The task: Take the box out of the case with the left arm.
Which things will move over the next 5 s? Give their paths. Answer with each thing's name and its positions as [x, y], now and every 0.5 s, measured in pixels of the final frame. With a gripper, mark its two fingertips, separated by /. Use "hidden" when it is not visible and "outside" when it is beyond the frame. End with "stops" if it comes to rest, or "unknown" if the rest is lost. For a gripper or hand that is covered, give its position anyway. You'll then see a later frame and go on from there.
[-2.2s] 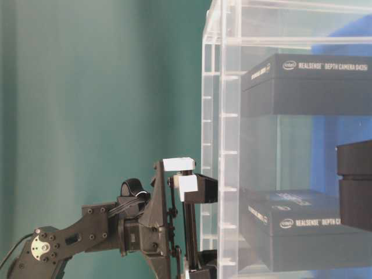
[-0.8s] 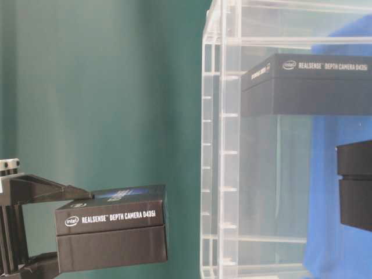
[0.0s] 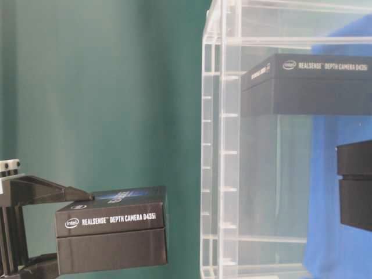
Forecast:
black RealSense camera box: [113, 230] [113, 230] [113, 230] [105, 249] [97, 268] [94, 278] [114, 278] [198, 278] hidden hidden hidden
robot's left gripper: [96, 251]/[89, 198] [96, 251]/[89, 198] [96, 252]/[89, 199] [92, 253]/[85, 198] outside/[69, 210] outside/[31, 271] outside/[43, 277] outside outside outside outside

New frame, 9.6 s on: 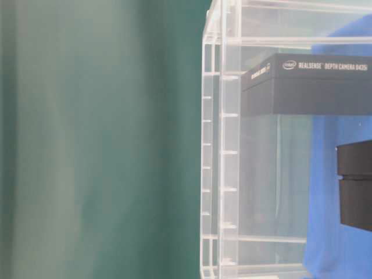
robot's left gripper: outside outside outside [141, 272]/[132, 201] [157, 179]/[146, 107] [188, 118]/[176, 44] [195, 120]/[186, 45] [195, 120]/[186, 46] [195, 121]/[186, 46] [195, 121]/[186, 46] [205, 127]/[199, 53]

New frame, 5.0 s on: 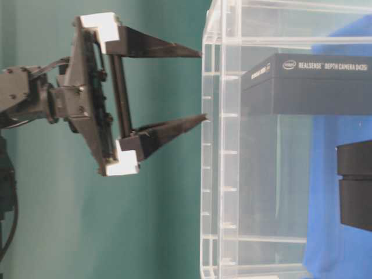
black RealSense camera box: [312, 87] [312, 87] [312, 87] [312, 84] [312, 89] [311, 92] [307, 88] [294, 85] [246, 75] [160, 60] [124, 69]
robot's left gripper: [205, 127]/[199, 53] [242, 134]/[239, 62] [255, 133]/[251, 62] [261, 129]/[255, 58] [272, 134]/[266, 64] [272, 126]/[267, 70] [272, 119]/[265, 67] [269, 117]/[262, 65] [210, 110]/[201, 57] [129, 106]/[115, 52] [101, 115]/[86, 61]

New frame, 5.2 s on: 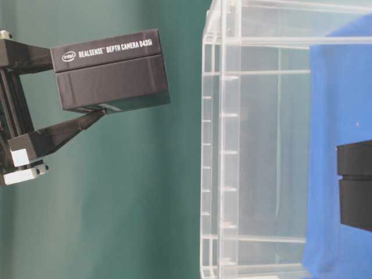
black RealSense camera box: [111, 73] [111, 72] [111, 72] [109, 68] [95, 44] [81, 14] [96, 13] [174, 11] [340, 9] [371, 23] [371, 26]
robot's left gripper: [101, 114]/[86, 61] [101, 115]/[87, 61] [102, 115]/[87, 61] [101, 115]/[86, 61] [84, 98]/[65, 32] [58, 81]/outside [50, 81]/outside [153, 92]/outside [305, 79]/outside outside outside

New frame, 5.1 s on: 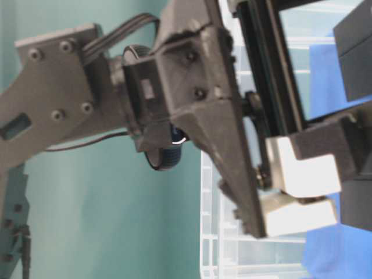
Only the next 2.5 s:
robot's left gripper: outside outside outside [225, 77]/outside [178, 100]/outside [171, 157]/[136, 42]

